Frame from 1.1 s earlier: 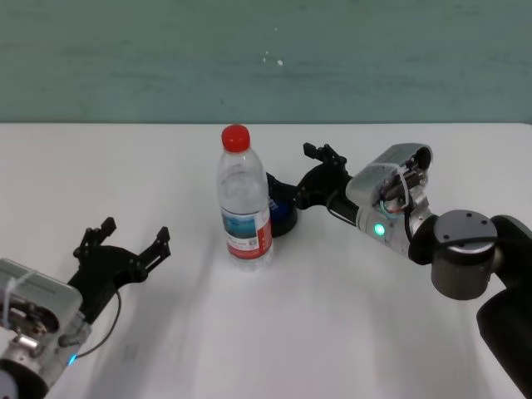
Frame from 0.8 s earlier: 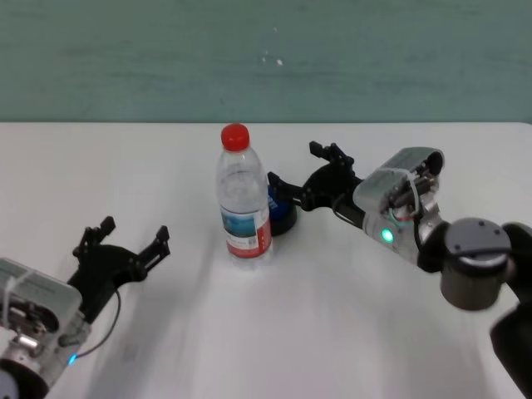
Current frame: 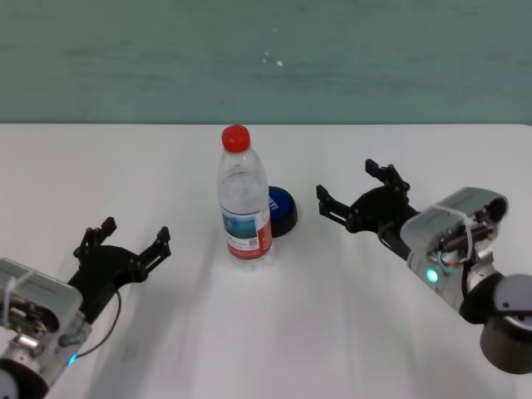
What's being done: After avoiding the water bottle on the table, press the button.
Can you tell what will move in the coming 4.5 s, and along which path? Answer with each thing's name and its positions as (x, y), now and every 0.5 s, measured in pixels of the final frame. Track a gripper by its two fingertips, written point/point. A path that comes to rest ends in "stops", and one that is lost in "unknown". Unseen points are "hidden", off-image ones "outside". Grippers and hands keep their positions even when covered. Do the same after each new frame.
robot's right gripper: (314, 179)/(361, 156) (340, 178)/(393, 158) (365, 194)/(421, 180) (381, 210)/(436, 198) (375, 213)/(429, 201) (372, 213)/(425, 201) (369, 215)/(422, 203) stops

